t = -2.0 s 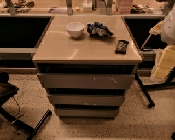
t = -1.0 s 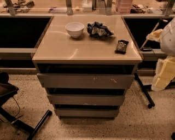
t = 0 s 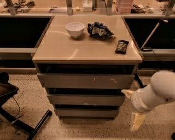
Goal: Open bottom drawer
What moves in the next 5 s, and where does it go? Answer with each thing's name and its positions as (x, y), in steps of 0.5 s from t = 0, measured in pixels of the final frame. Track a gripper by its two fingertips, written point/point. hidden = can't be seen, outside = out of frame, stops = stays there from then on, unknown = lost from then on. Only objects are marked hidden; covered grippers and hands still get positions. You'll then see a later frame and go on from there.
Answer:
white gripper with yellow fingers: (122, 91)/(133, 130) (119, 106)/(128, 138) (117, 113)/(125, 139) (115, 115)/(122, 139) (112, 115)/(116, 139) (110, 113)/(108, 137) (109, 112)/(105, 136) (108, 109)/(103, 133) (108, 107)/(102, 129) (108, 106)/(100, 125) (108, 106)/(100, 124)

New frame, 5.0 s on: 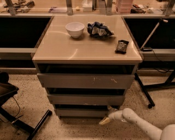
white gripper with yellow fingers: (108, 106)/(100, 124) (105, 105)/(97, 121) (103, 103)/(94, 118) (103, 104)/(94, 119) (102, 105)/(94, 120) (101, 105)/(94, 117) (100, 105)/(94, 114) (97, 107)/(94, 115) (97, 108)/(94, 115) (97, 110)/(94, 116) (96, 110)/(94, 116)

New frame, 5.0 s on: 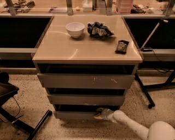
gray drawer: (86, 113) (86, 114) (86, 114) (86, 115) (86, 115) (86, 116) (86, 116) (86, 117) (86, 118) (86, 119) (86, 120)
white gripper with yellow fingers: (96, 110)/(94, 116) (96, 111)/(94, 118) (96, 112)/(94, 118) (96, 114)/(93, 120) (96, 115)/(93, 122) (96, 116)/(94, 122) (96, 116)/(94, 123) (96, 118)/(94, 126) (97, 119)/(94, 127) (97, 121)/(94, 128) (97, 124)/(95, 131)

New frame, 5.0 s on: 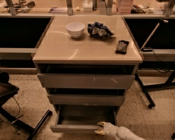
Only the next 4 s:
gray drawer: (86, 120) (86, 120) (86, 120) (86, 121) (86, 122) (85, 124) stops
white gripper with yellow fingers: (97, 124)/(95, 131) (97, 124)/(95, 132) (97, 125)/(95, 132) (97, 126)/(95, 133) (97, 127)/(95, 135) (97, 130)/(95, 138) (98, 132)/(95, 139) stops

